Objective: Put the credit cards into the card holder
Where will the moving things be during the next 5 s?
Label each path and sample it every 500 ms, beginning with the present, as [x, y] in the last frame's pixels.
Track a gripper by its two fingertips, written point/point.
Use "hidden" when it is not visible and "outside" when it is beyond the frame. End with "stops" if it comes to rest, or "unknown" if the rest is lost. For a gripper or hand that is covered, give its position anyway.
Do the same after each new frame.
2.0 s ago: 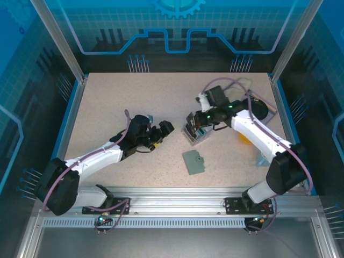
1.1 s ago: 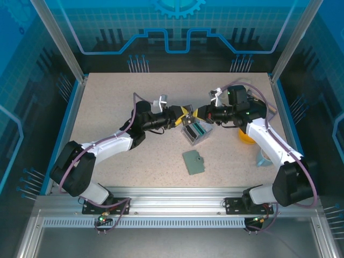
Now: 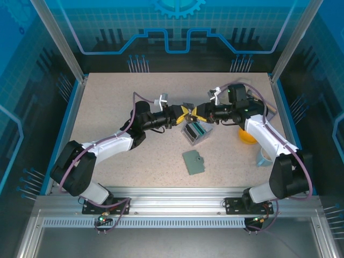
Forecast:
black VIP card: [188, 113] [188, 113] [189, 113] [185, 116] [174, 123] [167, 129] [169, 130] [178, 128] [187, 123] [188, 122] [190, 123]
black VIP card: [189, 112] [190, 112] [192, 111] [197, 111] [193, 119] [190, 129] [191, 130] stops
robot's left gripper: [187, 113]/[188, 111] [187, 113]/[188, 111] [187, 114]/[188, 112] [186, 115]/[187, 114] [170, 122]/[170, 122] [164, 129]/[164, 129] [165, 129]/[165, 129] [177, 127]/[177, 127] [187, 123]/[187, 123] stops
robot's right gripper: [193, 114]/[194, 115] [195, 112]/[196, 113] [197, 112]/[198, 113] [201, 112]/[201, 113] [198, 116]/[198, 116] [195, 129]/[195, 129] [193, 131]/[196, 130] [198, 118]/[205, 117] [190, 122]/[194, 124] [192, 121]/[193, 121] [195, 121]/[195, 121]

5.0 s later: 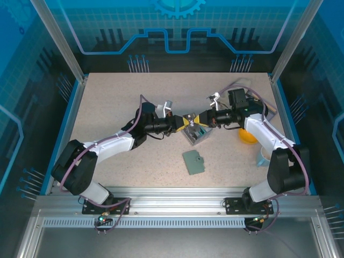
black VIP card: [190, 123] [194, 123] [194, 144] [200, 157] [203, 159] [202, 159] [202, 157] [200, 153] [198, 152] [197, 152] [199, 154]
robot's left gripper: [188, 123]/[188, 123] [188, 123]/[189, 122] [172, 138]/[180, 133] [171, 153]/[180, 148] [175, 158]/[184, 154] [180, 159]/[189, 155] [184, 159]/[193, 155] [184, 158]/[196, 152] [187, 156]/[197, 151] [190, 154]/[193, 152] [189, 152]/[189, 152]
robot's right gripper: [195, 121]/[195, 121] [195, 121]/[195, 121] [196, 141]/[196, 141] [201, 155]/[201, 155] [205, 156]/[205, 156] [204, 156]/[204, 156] [203, 156]/[203, 156] [201, 152]/[201, 152] [200, 151]/[200, 151] [200, 150]/[200, 150] [202, 152]/[202, 152]

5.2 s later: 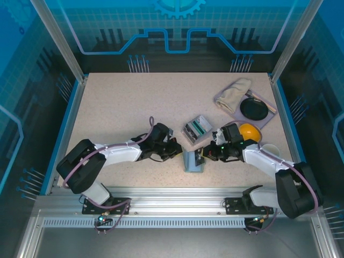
black VIP card: [199, 156] [197, 159] [193, 159] [191, 160] [191, 160] [191, 160] [190, 160] [188, 160] [188, 161] [187, 163] [185, 164]
robot's left gripper: [182, 152]/[182, 152] [175, 158]/[177, 157] [172, 161]/[175, 160] [171, 162]/[176, 160] [167, 163]/[175, 160] [170, 164]/[171, 164] stops
robot's right gripper: [202, 155]/[202, 155] [200, 156]/[200, 156] [196, 156]/[196, 156] [193, 159]/[193, 159] [194, 158]/[194, 158] [193, 157]/[193, 157] [192, 159]/[192, 159] [191, 159]/[191, 159] [191, 161]/[191, 161] [190, 162]/[190, 162] [187, 163]/[187, 163]

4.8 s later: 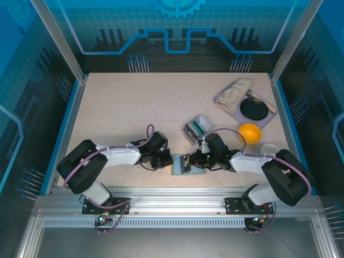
black VIP card: [185, 163] [185, 164] [183, 164] [183, 164] [186, 164] [189, 163] [189, 163] [188, 164] [186, 165] [178, 166] [174, 167]
green card holder: [189, 164] [189, 165] [189, 165] [191, 165] [194, 164] [196, 164] [196, 165] [196, 165] [195, 166] [187, 167] [182, 167]
robot's left gripper: [171, 164]/[171, 164] [171, 164]/[172, 164] [172, 164]/[172, 163] [172, 164]/[172, 163] [172, 163]/[172, 163] [170, 162]/[172, 162] [191, 157]/[192, 157] [190, 162]/[190, 162] [187, 163]/[188, 163] [174, 161]/[177, 160] [168, 153]/[174, 149]
robot's right gripper: [188, 162]/[188, 162] [187, 162]/[190, 163] [187, 164]/[188, 164] [185, 164]/[187, 165] [195, 165]/[199, 166] [200, 165]/[203, 165] [199, 162]/[200, 162] [202, 165]/[203, 165] [198, 162]/[203, 162] [198, 138]/[205, 138] [197, 124]/[206, 122]

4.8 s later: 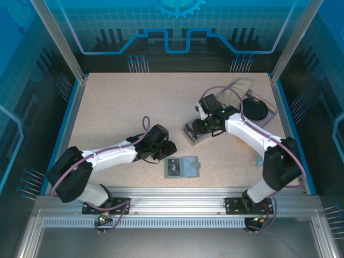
black VIP card: [192, 131] [190, 132] [185, 134] stops
clear plastic card box: [197, 130] [196, 131] [191, 134] stops
robot's left gripper: [169, 153]/[174, 151] [170, 152]/[177, 149] [169, 146]/[177, 140] [176, 138]/[181, 134] [178, 138]/[183, 134] stops
robot's right gripper: [196, 129]/[204, 128] [201, 119]/[211, 119] [194, 129]/[204, 129] [193, 128]/[200, 126] [192, 132]/[197, 129] [193, 133]/[198, 130] [194, 131]/[198, 129] [194, 130]/[199, 128] stops

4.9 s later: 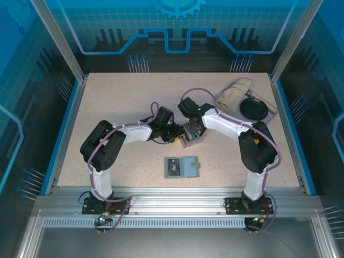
teal card: [193, 132] [193, 132] [193, 131] [193, 130] [192, 120] [189, 111] [188, 110] [188, 109] [188, 109] [190, 109] [193, 111]
teal card: [192, 132] [192, 132] [192, 132] [192, 131] [192, 120] [189, 111] [187, 110] [187, 109] [188, 109] [188, 109] [186, 112]
robot's left gripper: [180, 137]/[183, 134] [180, 137]/[183, 135] [180, 137]/[183, 135] [179, 137]/[183, 134] [175, 136]/[183, 130] [182, 118]/[187, 110] [187, 111]/[188, 110] stops
robot's right gripper: [196, 129]/[200, 127] [194, 130]/[198, 128] [194, 132]/[196, 131] [193, 129]/[193, 129] [199, 121]/[199, 121] [195, 111]/[195, 111] [193, 111]/[193, 111] [190, 110]/[191, 112] [191, 110]/[192, 111] [194, 110]/[195, 111] [197, 109]/[198, 109]

